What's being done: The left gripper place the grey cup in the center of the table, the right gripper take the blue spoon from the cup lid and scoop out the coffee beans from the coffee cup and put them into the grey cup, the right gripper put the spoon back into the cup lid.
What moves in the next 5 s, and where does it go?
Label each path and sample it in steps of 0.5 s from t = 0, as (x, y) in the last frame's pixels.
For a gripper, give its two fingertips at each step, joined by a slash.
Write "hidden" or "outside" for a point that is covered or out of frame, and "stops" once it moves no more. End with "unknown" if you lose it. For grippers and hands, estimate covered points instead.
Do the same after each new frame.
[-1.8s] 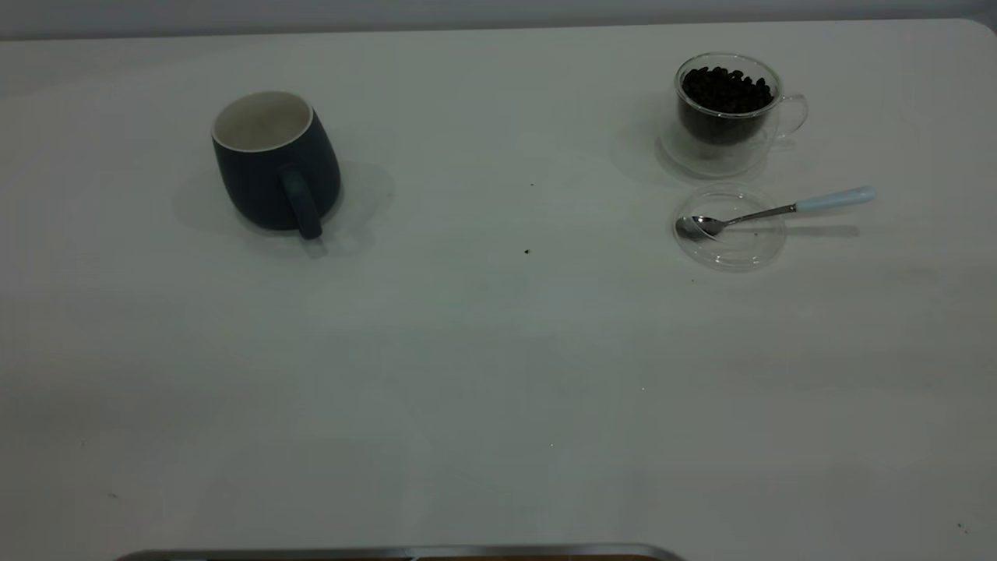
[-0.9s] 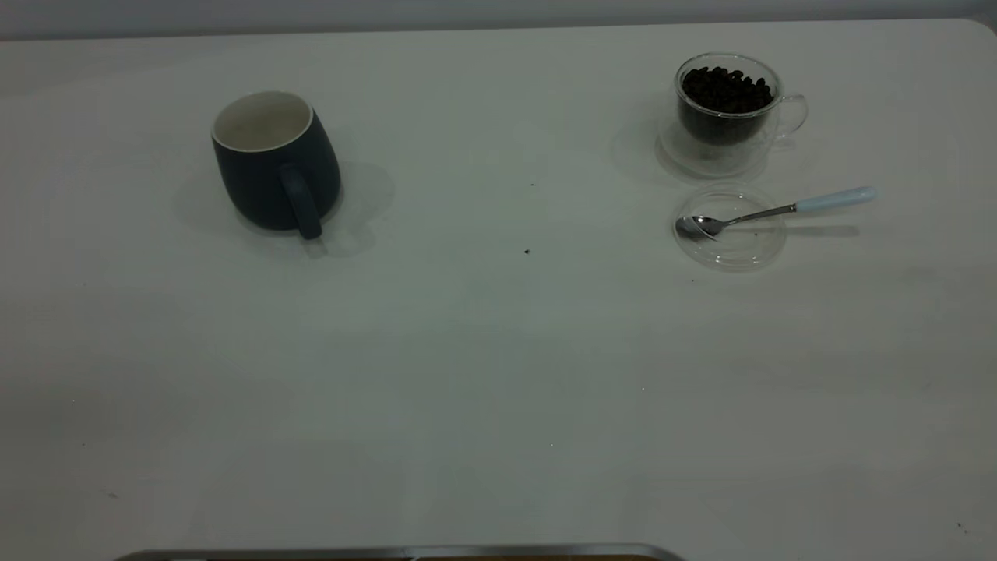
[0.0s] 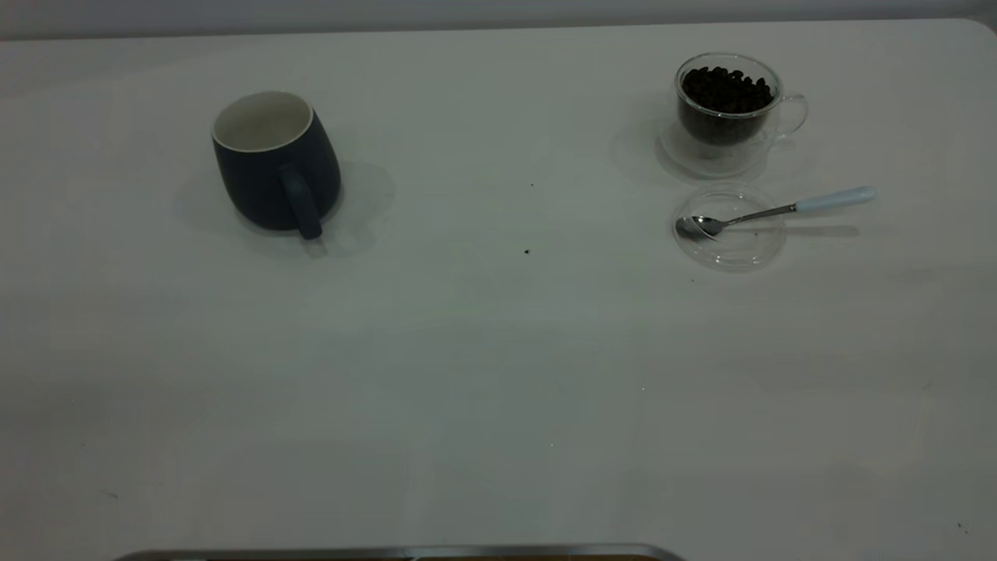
dark grey mug: (276, 162) (276, 162) (276, 162) (276, 162) (276, 162) (281, 161) (318, 157) (379, 160) (435, 158) (466, 157) (466, 157)
robot's left gripper: outside outside outside outside/(51, 21) (113, 90)/(136, 126) (199, 116)/(200, 156) (263, 101)/(252, 146) (334, 111)/(320, 157) (412, 93)/(404, 142) (351, 77)/(347, 121) outside

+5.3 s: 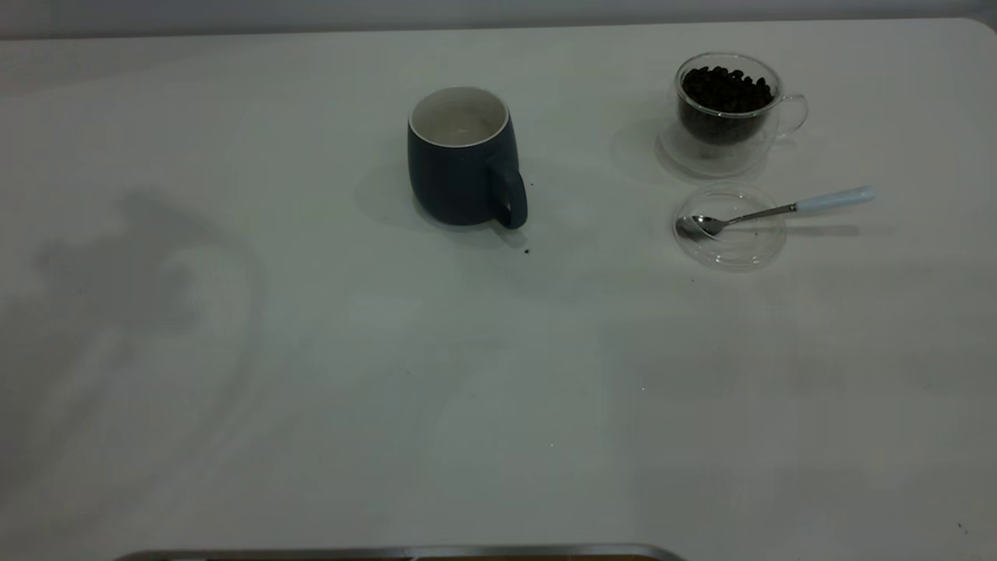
robot's right gripper: outside outside outside outside outside outside outside outside (956, 14)/outside (897, 105)/(945, 119) (913, 126)/(945, 152)

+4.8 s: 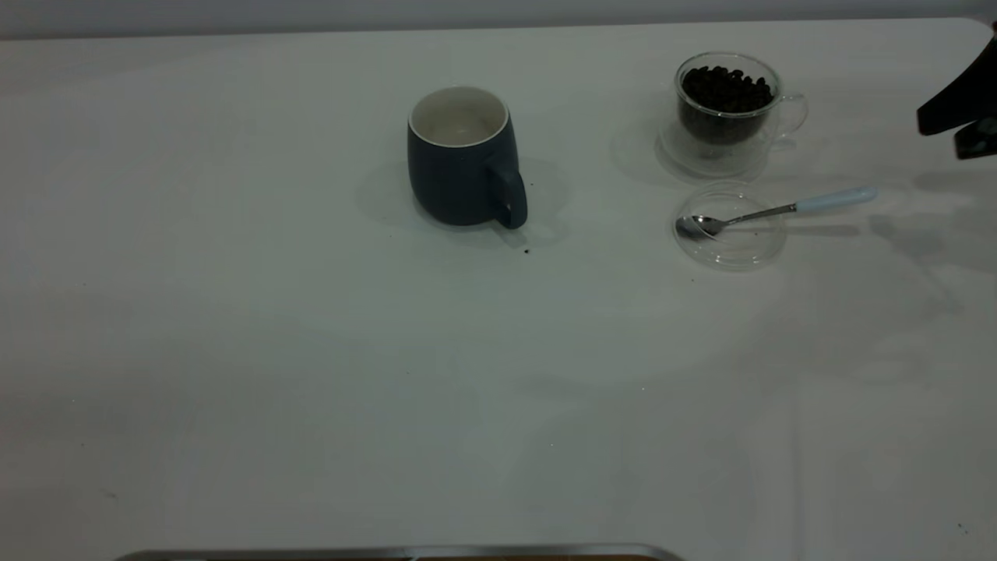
blue-handled spoon: (773, 212) (773, 212) (773, 212) (771, 211) (765, 207) (759, 202) (769, 154) (802, 40) (815, 41) (780, 81) (788, 86)
clear glass lid: (729, 229) (729, 229) (729, 229) (728, 229) (722, 228) (716, 227) (708, 226) (698, 226) stops
robot's right gripper: (930, 118)/(967, 142) (883, 150)/(909, 177) (850, 178)/(871, 210) (817, 180)/(835, 212) (804, 178)/(821, 209) (811, 198)/(818, 209) (824, 160)/(826, 167) (870, 20)/(872, 27) (872, 22)/(875, 29) (820, 73)/(824, 79) (825, 75)/(829, 82)

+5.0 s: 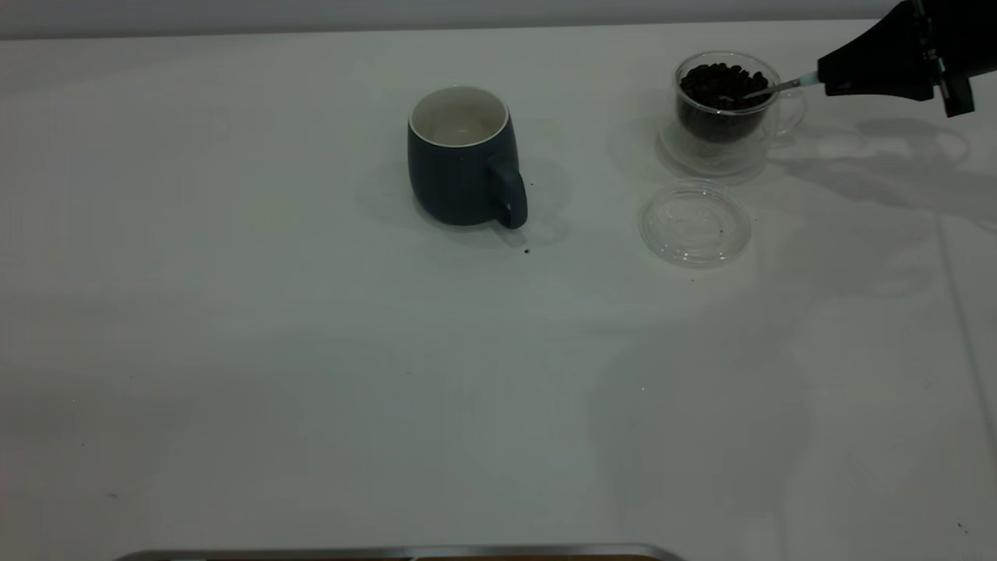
blue-handled spoon: (788, 86) (801, 81) (812, 71) (822, 61) (827, 46) (831, 28) (830, 33) (812, 36) (730, 38) (659, 17) (566, 15)
robot's right gripper: (825, 75)/(829, 82) (844, 70)/(847, 77) (853, 59)/(855, 68) (871, 52)/(873, 61) (878, 46)/(880, 56) (886, 25)/(888, 35) (887, 22)/(888, 32) (879, 23)/(880, 33) (778, 21)/(781, 31) outside/(721, 4) outside/(627, 2)

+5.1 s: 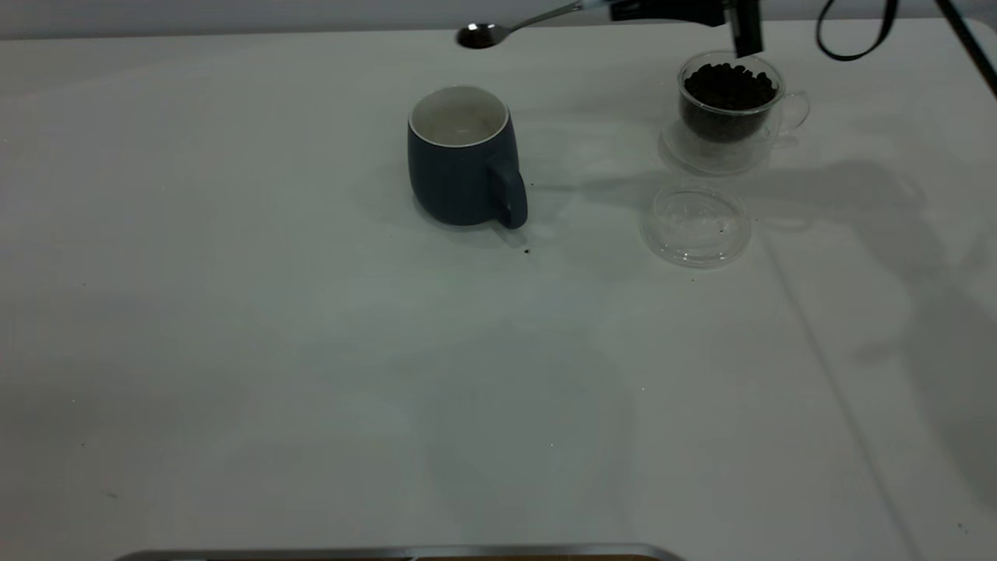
blue-handled spoon: (550, 16) (526, 34) (531, 47) (547, 27) (599, 38) (674, 117) (744, 191) (757, 197) (770, 203) (762, 209) (744, 210)
robot's right gripper: outside/(612, 5) (575, 12)/(580, 21) (576, 29)/(581, 34) (587, 5)/(591, 7) outside (821, 119)/(825, 125) (795, 176)/(800, 183) (786, 178)/(790, 185) (818, 162)/(821, 169) (826, 185)/(830, 191) (787, 201)/(791, 209)

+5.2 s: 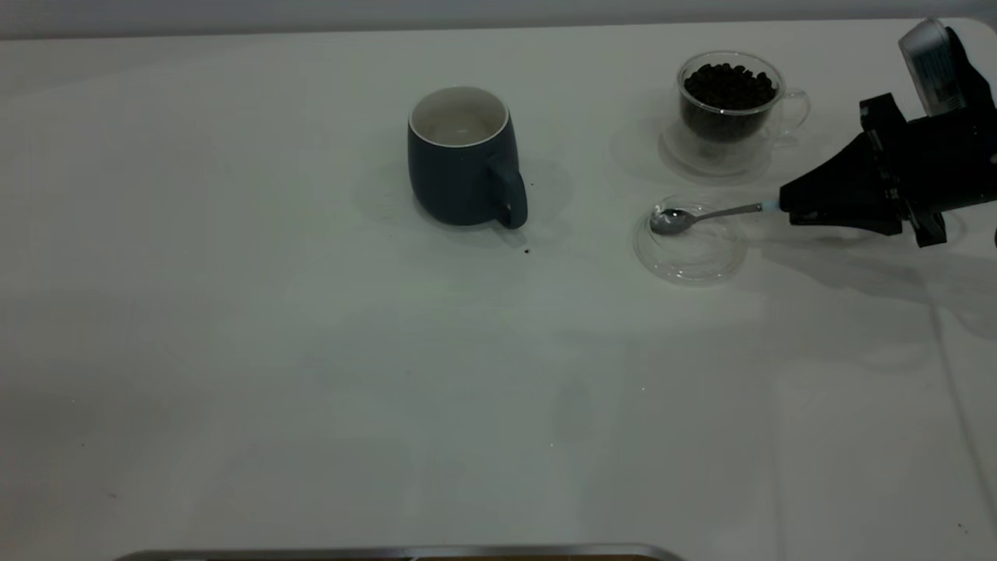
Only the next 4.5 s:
blue-handled spoon: (740, 210) (742, 232) stops
robot's right gripper: (787, 202)/(794, 212) (790, 210)/(816, 239) (811, 153)/(844, 178) (848, 72)/(890, 91) outside outside outside outside outside outside

